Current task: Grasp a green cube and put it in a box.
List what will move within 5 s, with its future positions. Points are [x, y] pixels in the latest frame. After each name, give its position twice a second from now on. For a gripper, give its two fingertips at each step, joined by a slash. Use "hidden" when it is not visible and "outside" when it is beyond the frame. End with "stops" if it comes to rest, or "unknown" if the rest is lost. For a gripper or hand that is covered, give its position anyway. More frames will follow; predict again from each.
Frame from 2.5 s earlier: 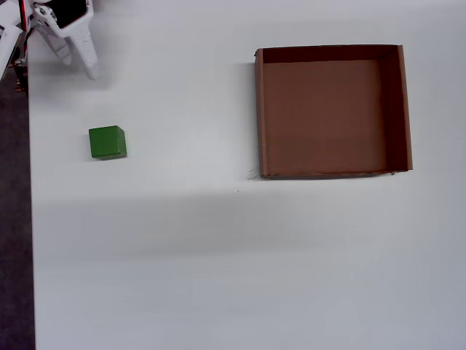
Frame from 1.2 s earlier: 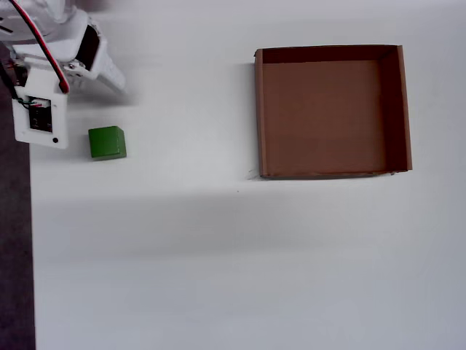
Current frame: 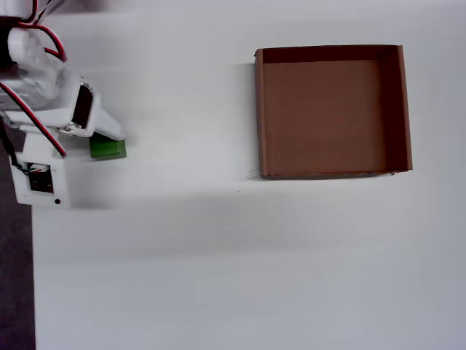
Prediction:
green cube: [107, 143] [108, 143] [109, 143] [116, 138] [143, 116] [200, 93] [256, 57] [270, 65] [284, 73] [296, 79] [297, 82]
gripper: [71, 129]/[91, 139] [85, 131]/[105, 140] [89, 132]/[102, 137] [91, 126]/[100, 130] [109, 104]/[118, 108] [169, 92]/[179, 93] [236, 65]/[247, 63] [263, 74]/[272, 72] [268, 71]/[277, 70] [269, 73]/[278, 71] [270, 72]/[284, 68]

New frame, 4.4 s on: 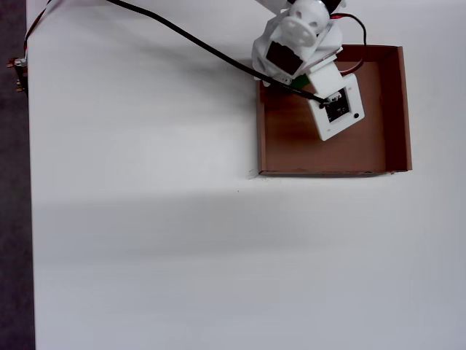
gripper: [269, 73]/[278, 71] [269, 73]/[283, 70] [198, 69]/[215, 70] [79, 66]/[91, 76] [74, 50]/[83, 60] stops

